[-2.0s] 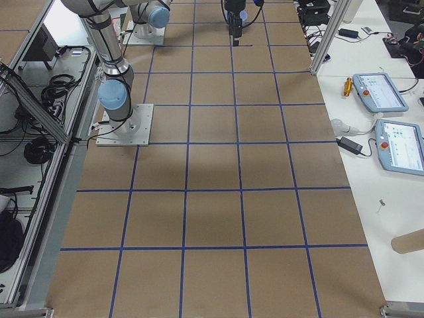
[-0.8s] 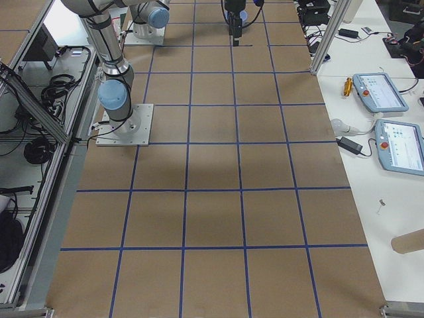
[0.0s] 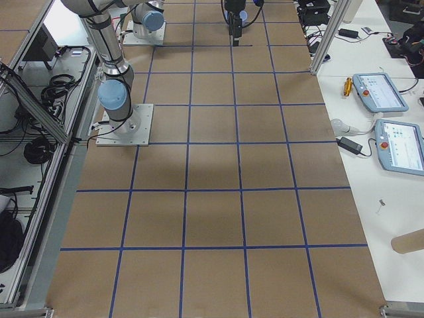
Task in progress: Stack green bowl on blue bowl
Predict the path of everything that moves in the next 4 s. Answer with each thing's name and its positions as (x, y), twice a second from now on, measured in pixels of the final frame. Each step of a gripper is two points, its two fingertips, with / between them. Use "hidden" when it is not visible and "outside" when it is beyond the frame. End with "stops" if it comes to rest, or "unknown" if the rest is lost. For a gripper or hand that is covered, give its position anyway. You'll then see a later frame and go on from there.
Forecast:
green bowl: hidden hidden hidden (247, 3) (244, 8) (241, 12) stops
robot's left gripper: outside outside outside (235, 9)/(235, 10) (232, 15)/(232, 15) (233, 13)/(231, 16) outside/(233, 8) outside outside

